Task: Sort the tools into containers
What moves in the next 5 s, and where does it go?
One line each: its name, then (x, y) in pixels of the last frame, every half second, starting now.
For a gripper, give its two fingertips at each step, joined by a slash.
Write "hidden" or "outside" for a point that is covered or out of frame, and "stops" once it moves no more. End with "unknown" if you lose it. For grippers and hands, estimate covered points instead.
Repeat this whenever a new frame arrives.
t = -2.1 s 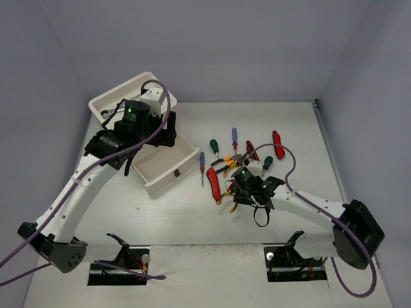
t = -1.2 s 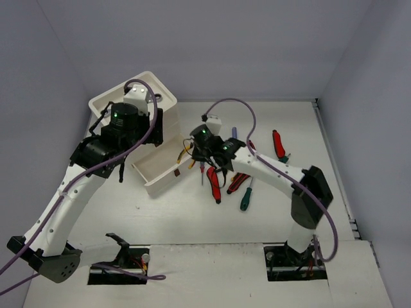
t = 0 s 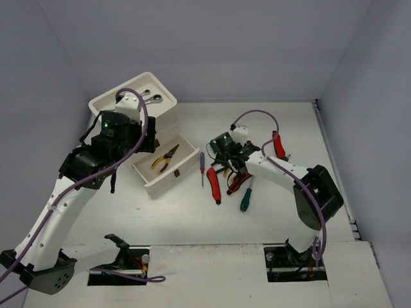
yellow and black pliers: (236, 166) (235, 166) (235, 166) (232, 164) (201, 158) (172, 156) (163, 160) (168, 160) (172, 159) stops
robot's left gripper: (127, 132)/(153, 136) (132, 135)/(157, 139) (132, 136)/(157, 139) (133, 137)/(158, 140) (132, 135)/(157, 139) (120, 134)/(146, 137) (117, 135)/(144, 138) (123, 134)/(149, 137) (127, 134)/(153, 138) stops
robot's right gripper: (220, 159)/(231, 162) (225, 172)/(232, 174) (224, 172)/(228, 173) (229, 172)/(232, 173) (196, 157)/(199, 157) (161, 157)/(164, 157) (149, 156)/(164, 158) (204, 146)/(217, 149) (220, 163)/(231, 166) (224, 166)/(227, 167) (233, 165)/(236, 166)

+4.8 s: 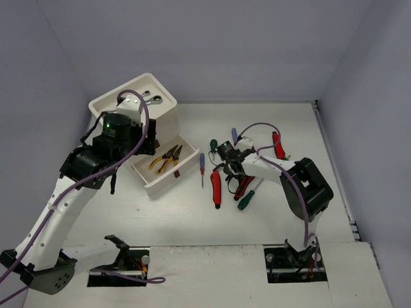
yellow-handled long-nose pliers: (163, 158) (163, 158) (163, 158) (162, 157) (161, 156) (161, 156) (159, 154) (152, 148) hidden hidden hidden
yellow and black pliers: (172, 159) (172, 159) (172, 159) (172, 159) (172, 159) (172, 159) (169, 157) (162, 150) hidden hidden hidden
black and orange pliers: (228, 166) (214, 158) (175, 158) (162, 158) (163, 157) (163, 157) (161, 156) (155, 151) hidden hidden hidden
white drawer with brown tab: (165, 164) (165, 164) (165, 164) (165, 164) (165, 164) (165, 164) (162, 161) (155, 151) (150, 146) stops
robot's left gripper: (127, 134)/(153, 138) (127, 133)/(153, 136) (119, 133)/(146, 135) (109, 134)/(136, 132) (97, 132)/(120, 124) (104, 127)/(110, 124) stops
robot's right gripper: (231, 170)/(234, 171) (219, 155)/(222, 156) (173, 155)/(176, 156) (165, 157)/(176, 157) (198, 170)/(206, 167) (188, 176)/(194, 172) (177, 171)/(181, 167) (165, 160)/(169, 157) (155, 156)/(161, 151) (157, 157)/(165, 152) (155, 145)/(165, 138)

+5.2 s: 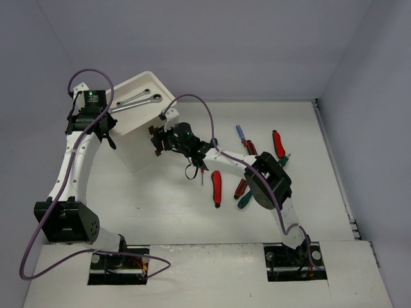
white drawer with brown tab: (148, 135) (148, 135) (148, 135) (150, 138) (157, 146) (161, 152) stops
red utility knife: (216, 189) (216, 189) (216, 189) (216, 189) (216, 189) (216, 189) (216, 189) (216, 189) (216, 181) (194, 153) (168, 141)
robot's left gripper: (104, 127)/(108, 124) (104, 127)/(108, 124) (104, 127)/(108, 124) (104, 127)/(108, 124) (104, 127)/(108, 124) (104, 127)/(107, 124) (91, 130)/(112, 120) (93, 130)/(118, 125) (89, 148)/(116, 145) (95, 141)/(121, 139) (96, 140)/(123, 138)
robot's right gripper: (152, 140)/(162, 134) (151, 148)/(161, 141) (153, 145)/(158, 142) (157, 145)/(158, 144) (169, 158)/(171, 157) (173, 163)/(180, 160) (193, 155)/(211, 151) (210, 183)/(228, 182) (214, 183)/(221, 183) (196, 136)/(205, 138) (159, 132)/(169, 136)

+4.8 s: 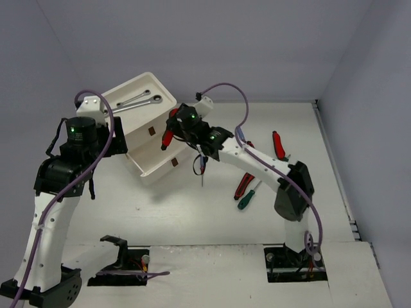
red utility knife: (170, 129) (166, 153) (170, 153) stops
red and black utility knife: (244, 185) (244, 185) (244, 185) (244, 185) (243, 184) (224, 165) (172, 137) (164, 150) stops
robot's left gripper: (95, 140)/(122, 138) (97, 140)/(124, 137) (102, 137)/(128, 134) (105, 137)/(130, 134) (105, 137)/(131, 135) (105, 137)/(131, 135) (105, 137)/(130, 134) (102, 137)/(128, 134) stops
robot's right gripper: (168, 121)/(175, 125) (162, 132)/(178, 136) (227, 155)/(246, 159) (238, 173)/(254, 179) (240, 179)/(247, 182) (217, 154)/(225, 157) (162, 131)/(172, 135) (176, 134)/(192, 135) (248, 145)/(263, 146) (250, 165)/(263, 165) (253, 162)/(265, 162)

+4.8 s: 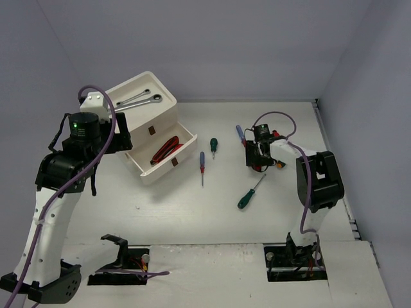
red and black utility knife: (254, 156) (257, 155) (260, 153) (262, 151) (189, 127) (165, 136) (146, 142) stops
red utility knife with black grip: (278, 144) (278, 144) (278, 144) (278, 144) (278, 144) (278, 144) (278, 144) (278, 144) (274, 143) (259, 137) (219, 131)
robot's right gripper: (250, 166)/(262, 165) (263, 160)/(274, 161) (258, 153)/(269, 153) (258, 149)/(264, 149) (192, 123)/(199, 125) (156, 137)/(171, 142) (228, 113)/(246, 117) (271, 147)/(288, 149) (266, 148)/(281, 147) (263, 146)/(271, 145) (206, 127)/(214, 129)

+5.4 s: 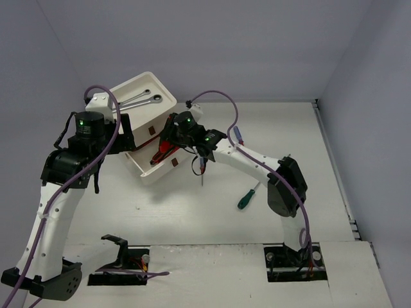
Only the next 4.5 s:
white drawer with brown tab: (162, 153) (162, 153) (162, 153) (161, 152) (160, 151) (159, 150) (157, 148) (155, 145) (152, 142) (148, 138)
red utility knife: (170, 154) (170, 154) (170, 154) (169, 153) (168, 152) (167, 150) (164, 149) (161, 146) (158, 145) hidden
red and black utility knife: (164, 150) (164, 150) (164, 150) (164, 149) (163, 148) (163, 146) (160, 145) (157, 144) (153, 141) (150, 138)
red utility knife with black grip: (167, 133) (162, 139) (159, 144) (158, 143) (157, 141) (156, 139) (154, 139) (152, 138) (150, 137) (147, 135)
robot's left gripper: (106, 139)/(131, 136) (105, 137)/(131, 134) (97, 124)/(120, 116) (100, 124)/(113, 118) (100, 123)/(104, 120) stops
robot's right gripper: (161, 134)/(170, 137) (156, 137)/(174, 139) (186, 150)/(201, 143) (183, 168)/(196, 159) (175, 162)/(187, 153) (172, 160)/(182, 152) (170, 160)/(173, 157) (163, 157)/(164, 156) (164, 150)/(165, 149) (149, 128)/(151, 126)

